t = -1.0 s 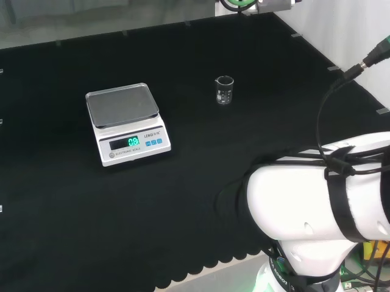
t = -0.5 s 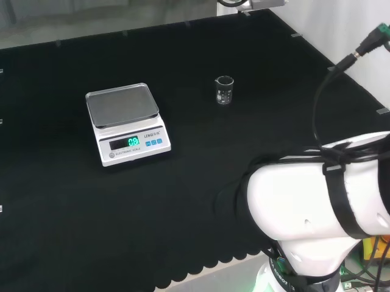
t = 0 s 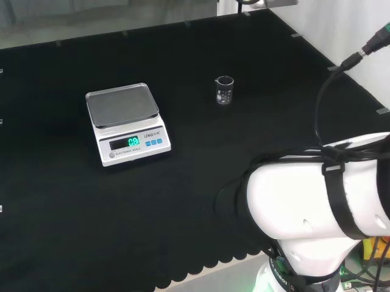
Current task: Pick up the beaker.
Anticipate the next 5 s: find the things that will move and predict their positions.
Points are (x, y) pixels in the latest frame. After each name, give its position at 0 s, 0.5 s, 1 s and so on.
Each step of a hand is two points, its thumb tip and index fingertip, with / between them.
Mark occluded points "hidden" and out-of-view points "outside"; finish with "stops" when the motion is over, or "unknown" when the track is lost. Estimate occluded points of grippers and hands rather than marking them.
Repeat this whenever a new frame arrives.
white robot hand: outside outside (250, 23)/(303, 30) (271, 23)/(321, 32) (245, 29)/(294, 39) (192, 44)/(241, 51) (181, 50)/(230, 56) (180, 58)/(225, 62) (190, 64)/(232, 65) (211, 71)/(253, 71) (220, 79)/(263, 79)

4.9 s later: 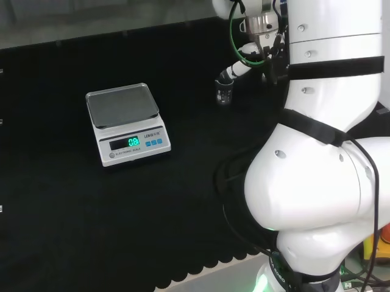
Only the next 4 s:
small glass beaker: (224, 90) (224, 90) (224, 90) (224, 91) (222, 92) (224, 92) (228, 91) (233, 90) (236, 89)
white robot hand: (221, 78)/(263, 78) (217, 80)/(260, 80) (214, 88)/(254, 86) (211, 93)/(248, 89) (209, 96)/(241, 90) (210, 97)/(238, 91) (215, 96)/(242, 90) (221, 95)/(246, 88) (224, 94)/(248, 88)

